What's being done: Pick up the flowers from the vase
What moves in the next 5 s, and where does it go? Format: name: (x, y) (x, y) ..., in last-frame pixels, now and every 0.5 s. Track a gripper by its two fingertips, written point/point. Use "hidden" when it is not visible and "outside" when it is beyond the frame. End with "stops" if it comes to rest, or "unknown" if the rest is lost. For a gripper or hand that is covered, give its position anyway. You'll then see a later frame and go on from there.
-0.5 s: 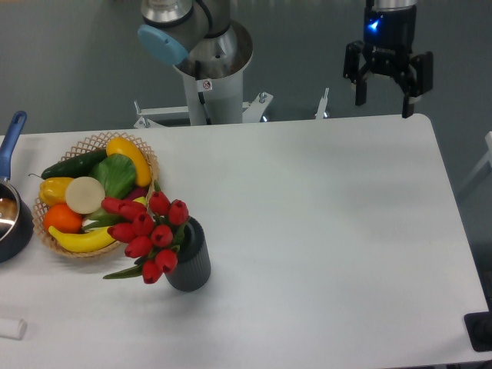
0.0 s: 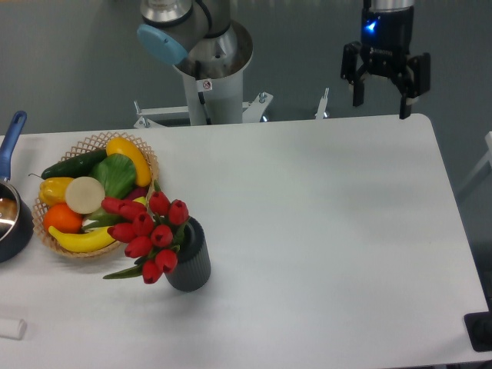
gripper: (399, 118)/(356, 107) (386, 124)/(343, 112) (347, 151)/(302, 138) (294, 189)/(253, 168) (248, 211)/(212, 184) (209, 217)/(178, 186) (197, 230)/(165, 198) (186, 246)/(155, 212) (177, 249)/(146, 215) (166, 245)/(149, 225) (169, 244)/(154, 228)

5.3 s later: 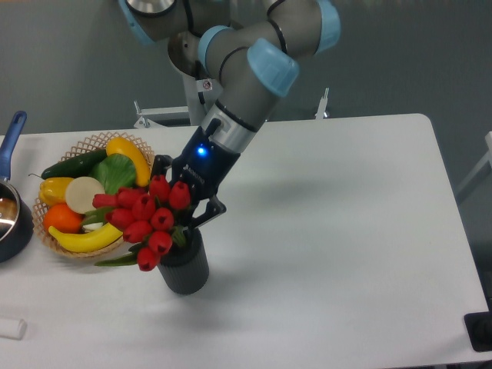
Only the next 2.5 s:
red tulip bouquet: (150, 222) (155, 201) (172, 171) (203, 152) (270, 145) (348, 152)
gripper: (168, 236)/(150, 219) (171, 220)/(151, 203) (182, 197)/(159, 178) (206, 180)/(181, 161) (275, 171)/(247, 155) (354, 180)/(325, 168)

